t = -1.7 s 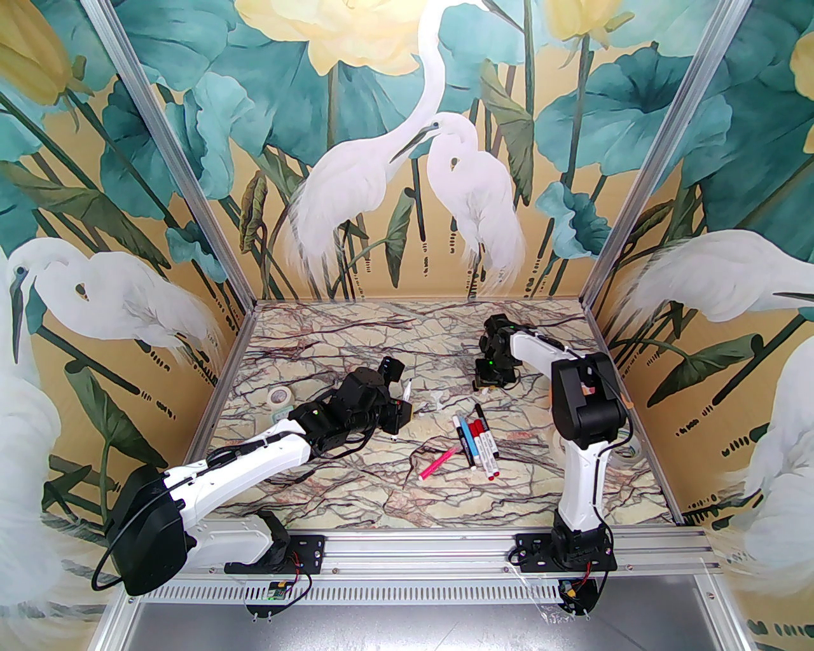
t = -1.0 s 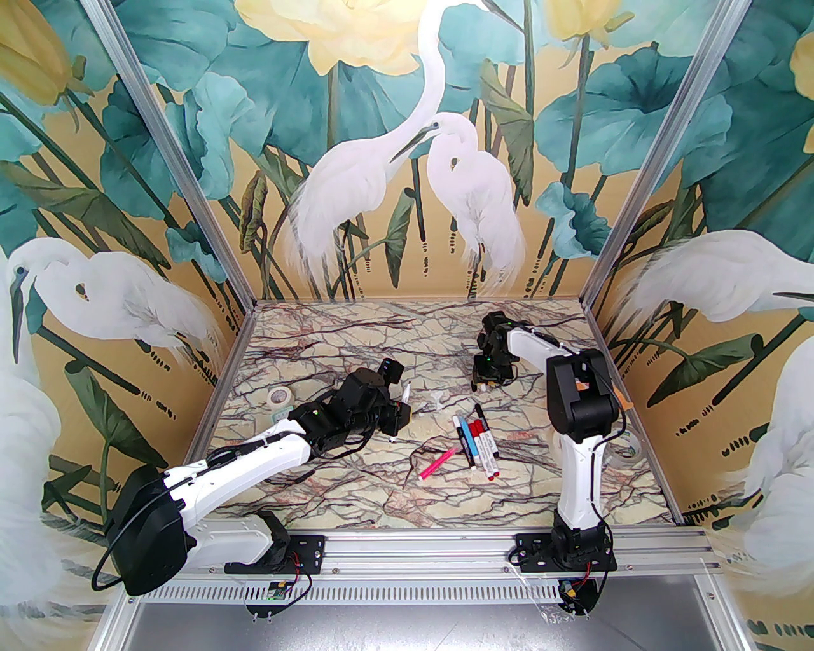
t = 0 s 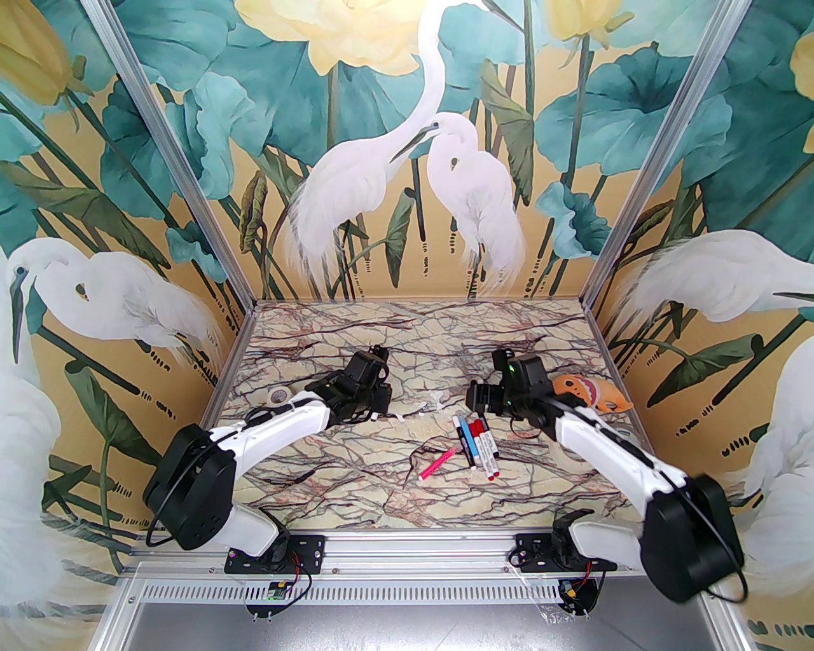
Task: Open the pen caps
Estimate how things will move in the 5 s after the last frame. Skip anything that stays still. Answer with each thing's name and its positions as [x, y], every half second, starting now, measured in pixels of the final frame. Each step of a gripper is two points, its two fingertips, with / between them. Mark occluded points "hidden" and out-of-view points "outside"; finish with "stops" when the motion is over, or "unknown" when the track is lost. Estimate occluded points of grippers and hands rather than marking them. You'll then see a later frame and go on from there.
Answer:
white pen: [376, 398] [367, 393] [361, 392] stops
left gripper: [378, 395]/[384, 398] [367, 393]/[374, 395] [359, 392]/[367, 394] [357, 392]/[366, 395] [355, 392]/[370, 395] [357, 387]/[375, 393] [410, 418]/[418, 434] [431, 443]/[443, 455] [434, 451]/[447, 462] stops
right gripper: [468, 393]/[471, 408] [466, 397]/[468, 414] [466, 401]/[467, 417] [466, 402]/[467, 419] [466, 403]/[467, 420] [467, 404]/[468, 421] [477, 417]/[477, 435] [484, 429]/[483, 447] stops

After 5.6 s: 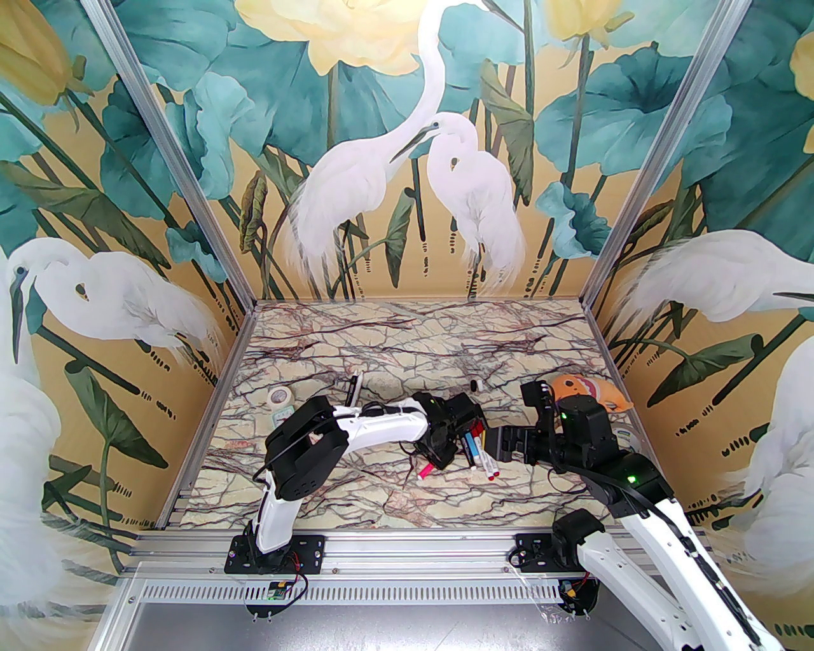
pink highlighter: [436, 462] [434, 460] [434, 442] [445, 441] stops
left gripper: [435, 459]/[443, 467] [432, 458]/[440, 465] [434, 436]/[439, 442] [445, 434]/[449, 440] stops
right gripper: [486, 431]/[485, 449] [486, 428]/[483, 446] [480, 409]/[474, 427] [463, 399]/[457, 416] stops

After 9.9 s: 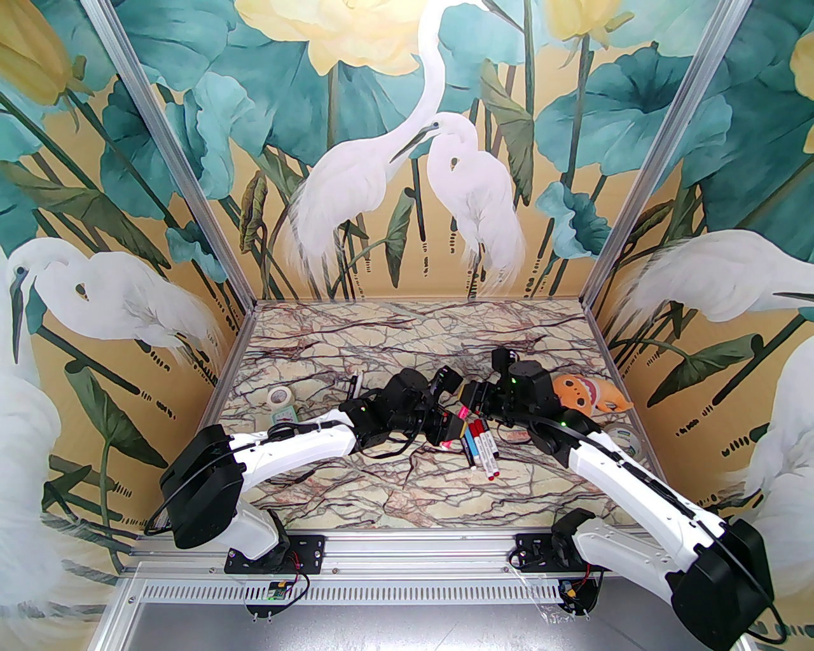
pink highlighter: [455, 426] [458, 423] [458, 422] [458, 422] [459, 421] [459, 420] [458, 420] [459, 438] [447, 443] [427, 436] [409, 430]
translucent pink cap: [468, 406] [471, 403] [471, 402] [471, 402] [472, 400] [472, 399] [472, 398] [482, 373] hidden hidden hidden
left gripper: [458, 420]/[462, 426] [460, 417]/[464, 423] [460, 416]/[464, 422] [460, 416]/[464, 422] [460, 416]/[464, 422] [460, 415]/[464, 421] [460, 413]/[464, 420] [458, 434]/[463, 441] [445, 441]/[450, 447] [427, 434]/[431, 440] [411, 428]/[414, 435]
right gripper: [463, 394]/[462, 400] [466, 390]/[464, 397] [466, 389]/[464, 395] [466, 389]/[465, 395] [468, 389]/[467, 395] [467, 387]/[466, 394] [467, 386]/[466, 392] [480, 363]/[479, 370] [486, 358]/[486, 364] [485, 367]/[487, 372] [485, 373]/[488, 378]

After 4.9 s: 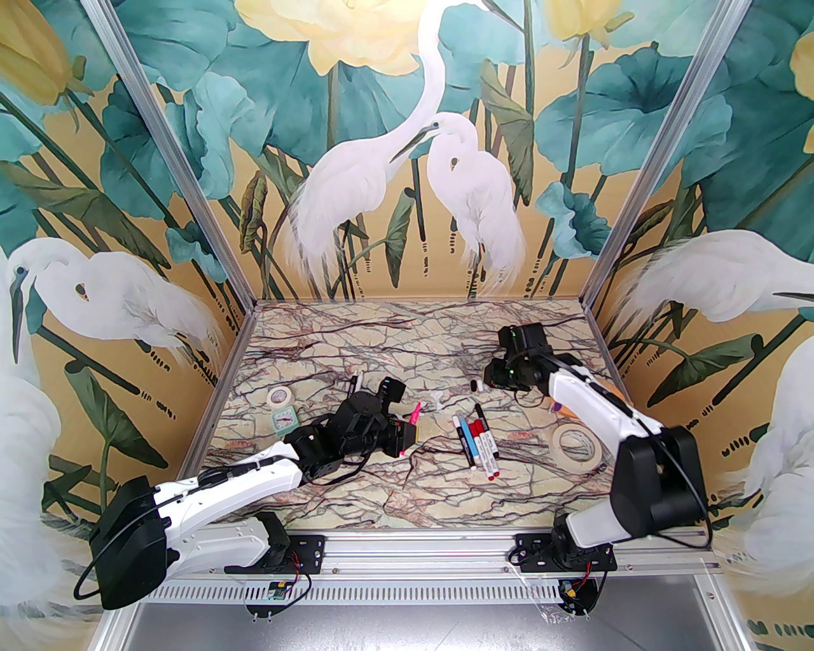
pink highlighter: [411, 430] [402, 430] [401, 431] [401, 432] [402, 433] [403, 434] [403, 435] [402, 430] [392, 415] [384, 401] [377, 395]
left gripper: [412, 428]/[416, 435] [404, 428]/[408, 435] [403, 430]/[407, 436] [404, 431]/[408, 437] [405, 432]/[409, 438] [405, 433]/[409, 439] [406, 433]/[410, 440] [406, 429]/[410, 435] [395, 413]/[400, 419] [386, 401]/[392, 405] [377, 397]/[384, 400]
right gripper: [485, 374]/[487, 379] [486, 371]/[490, 375] [482, 375]/[487, 379] [481, 378]/[486, 381] [482, 382]/[489, 385] [484, 386]/[497, 390] [484, 385]/[501, 389] [480, 381]/[496, 386] [475, 384]/[482, 396] [472, 396]/[473, 412] [471, 410]/[469, 427]

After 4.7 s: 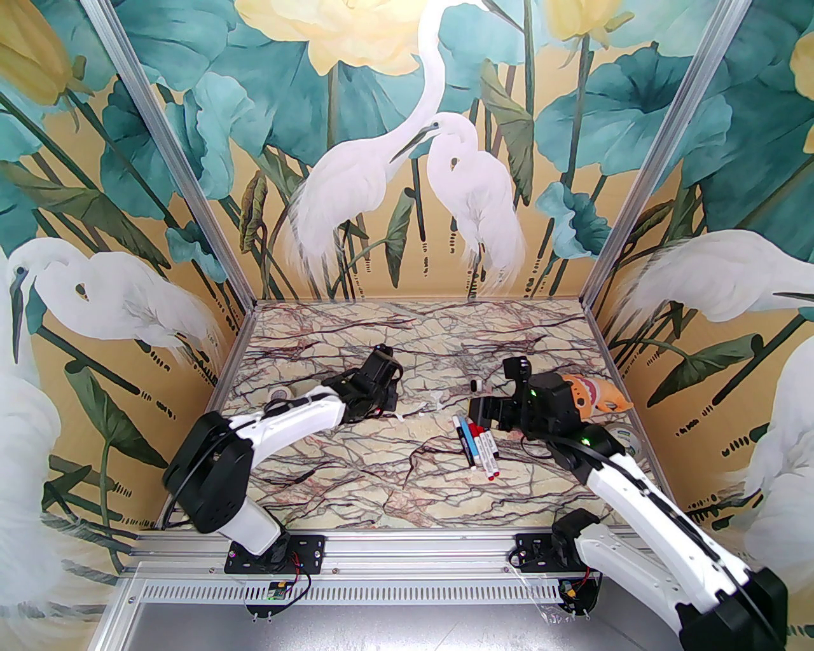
left gripper: [383, 397]/[389, 400] [373, 397]/[380, 399] [368, 397]/[375, 399] [365, 397]/[379, 400] [363, 398]/[380, 403] [384, 413]/[396, 423] [411, 429]/[419, 443] [436, 439]/[445, 453] [460, 449]/[472, 463] [457, 450]/[469, 454] [455, 451]/[468, 449]
right gripper: [471, 403]/[471, 420] [471, 414]/[468, 432] [469, 418]/[468, 436] [470, 419]/[469, 437] [471, 420]/[469, 437] [472, 422]/[471, 440] [475, 424]/[474, 442] [481, 427]/[479, 445] stops

